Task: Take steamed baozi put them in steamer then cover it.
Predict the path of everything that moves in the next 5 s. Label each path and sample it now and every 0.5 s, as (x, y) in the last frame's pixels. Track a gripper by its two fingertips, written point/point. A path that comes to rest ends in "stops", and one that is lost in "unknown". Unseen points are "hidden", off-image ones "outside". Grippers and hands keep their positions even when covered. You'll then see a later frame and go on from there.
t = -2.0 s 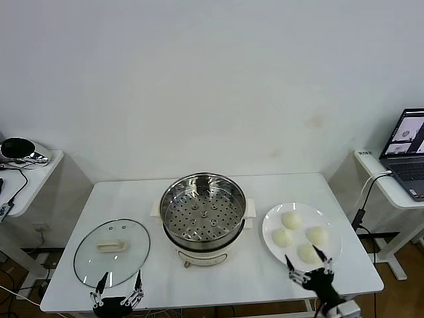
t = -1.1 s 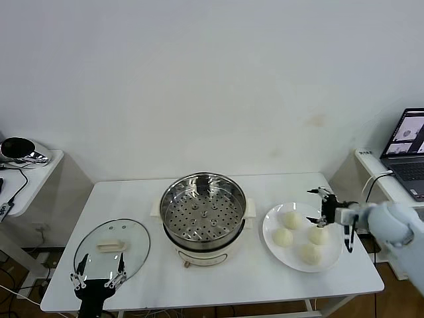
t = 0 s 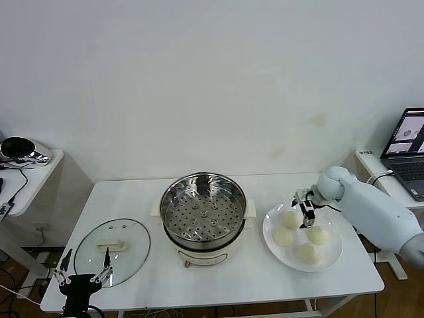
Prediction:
white baozi: (291, 220) (291, 220) (291, 218) (280, 191) (242, 169) (209, 182) (204, 188) (199, 193) stops
robot's left gripper: (73, 247)/(109, 245) (73, 246)/(109, 244) (73, 246)/(109, 244) (81, 247)/(116, 245) (80, 246)/(115, 243) (77, 245)/(112, 242) (76, 245)/(111, 242) (77, 244)/(112, 240) (80, 237)/(115, 235) (83, 235)/(118, 233) (78, 237)/(114, 235)
robot's right gripper: (291, 208)/(298, 229) (290, 211)/(295, 228) (290, 209)/(294, 222) (273, 169)/(279, 183) (219, 166)/(230, 179) (196, 183)/(210, 190) (193, 190)/(209, 195) (191, 181)/(213, 189) (239, 165)/(256, 186) (292, 197)/(303, 223) (292, 217)/(302, 241)

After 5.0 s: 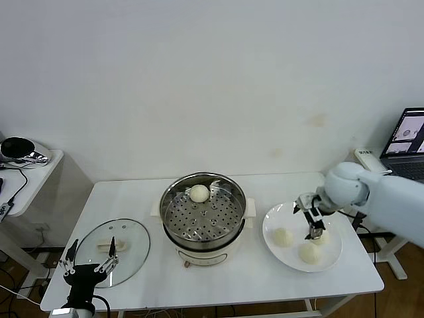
white baozi: (283, 237) (283, 237) (283, 237) (287, 229) (269, 191) (219, 189) (191, 208) (184, 213) (182, 215) stops
robot's right gripper: (293, 216)/(302, 240) (283, 223)/(291, 246) (280, 229)/(286, 247) (286, 216)/(291, 230) (258, 173)/(262, 190) (208, 185)/(211, 202) (185, 203)/(188, 220) (179, 202)/(182, 223) (203, 181)/(210, 205) (275, 185)/(287, 209) (310, 217)/(322, 242)

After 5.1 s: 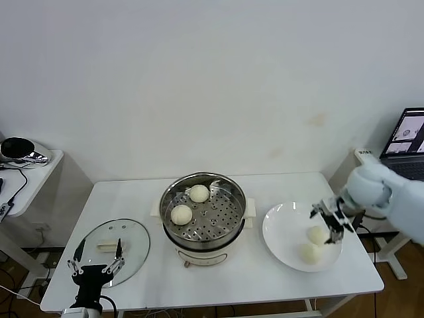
white baozi: (309, 253) (309, 253) (309, 252) (307, 241) (287, 207) (234, 193) (205, 213) (205, 227) stops
robot's left gripper: (86, 238)/(121, 237) (84, 239)/(119, 238) (83, 238)/(118, 237) (83, 238)/(118, 236) (82, 235)/(117, 233) (77, 234)/(113, 232) (71, 234)/(108, 232) (73, 235)/(109, 232) (73, 234)/(109, 231) (78, 231)/(114, 230) (81, 233)/(116, 232)
robot's right gripper: (312, 223)/(324, 247) (311, 238)/(322, 262) (304, 241)/(313, 262) (305, 237)/(311, 252) (281, 185)/(286, 201) (222, 183)/(233, 197) (197, 211)/(213, 219) (196, 226)/(215, 231) (198, 206)/(223, 216) (259, 174)/(274, 197) (311, 196)/(321, 220)

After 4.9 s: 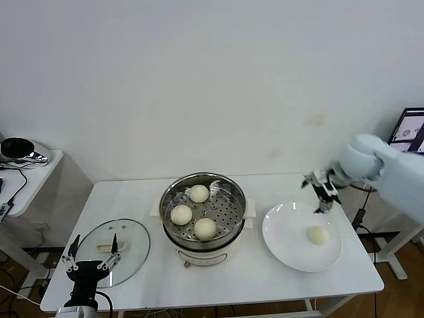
white baozi: (318, 235) (318, 235) (318, 235) (317, 229) (313, 215) (273, 183) (232, 186) (221, 202) (223, 207) stops
robot's left gripper: (81, 233)/(116, 232) (78, 236)/(114, 235) (77, 237)/(113, 236) (77, 237)/(114, 235) (79, 236)/(115, 234) (81, 233)/(116, 232) (81, 233)/(117, 232) (80, 234)/(115, 232) (80, 234)/(116, 232) (78, 234)/(114, 232) (76, 241)/(111, 239)
robot's right gripper: (305, 191)/(315, 215) (321, 213)/(329, 236) (317, 222)/(324, 244) (317, 225)/(322, 243) (315, 212)/(319, 227) (271, 169)/(275, 185) (229, 178)/(232, 195) (222, 195)/(224, 211) (224, 195)/(225, 215) (222, 179)/(221, 204) (232, 157)/(216, 180)

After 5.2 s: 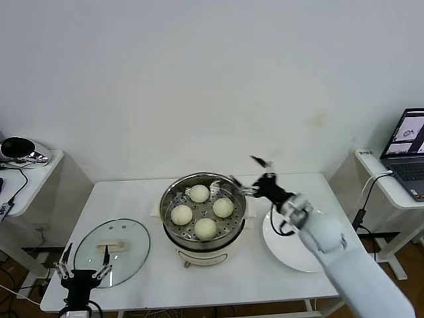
glass lid with cream handle: (112, 253) (112, 253) (112, 253) (112, 253) (111, 252) (106, 252) (96, 248) (89, 226) (136, 207) (169, 206) (201, 204)
robot's left gripper: (74, 241)/(109, 243) (83, 238)/(100, 254) (100, 236)/(104, 253) (109, 225)/(110, 241) (109, 221)/(110, 234) (110, 226)/(111, 230) (98, 227)/(98, 228) (73, 200)/(75, 202) (129, 178)/(130, 180) (174, 173)/(175, 175) (198, 174)/(198, 176)
robot's right gripper: (254, 156)/(233, 174) (359, 191)/(329, 193) (404, 220)/(370, 216) (415, 233)/(380, 228) (418, 240)/(381, 234) (414, 241)/(378, 236) (407, 237)/(371, 234) (389, 235)/(355, 233) (368, 235)/(335, 235) (360, 236)/(328, 237) (357, 238)/(325, 239)

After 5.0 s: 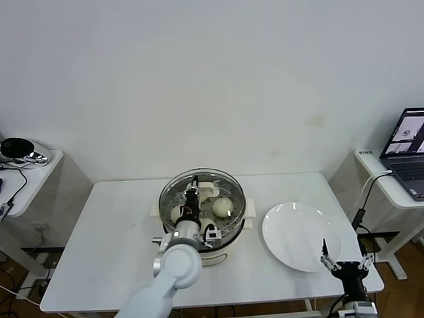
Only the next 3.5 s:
robot's left gripper: (198, 174)/(198, 176) (201, 180)/(201, 181) (202, 179)/(202, 181) (202, 179)/(203, 183) (194, 180)/(199, 196) (143, 199)/(172, 213) (107, 244)/(141, 244) (105, 270)/(137, 267)
robot's right gripper: (357, 238)/(325, 239) (356, 238)/(324, 239) (357, 239)/(325, 240) (356, 238)/(325, 240) (354, 241)/(323, 243) (346, 240)/(316, 242) (323, 246)/(295, 251) (308, 253)/(280, 259)

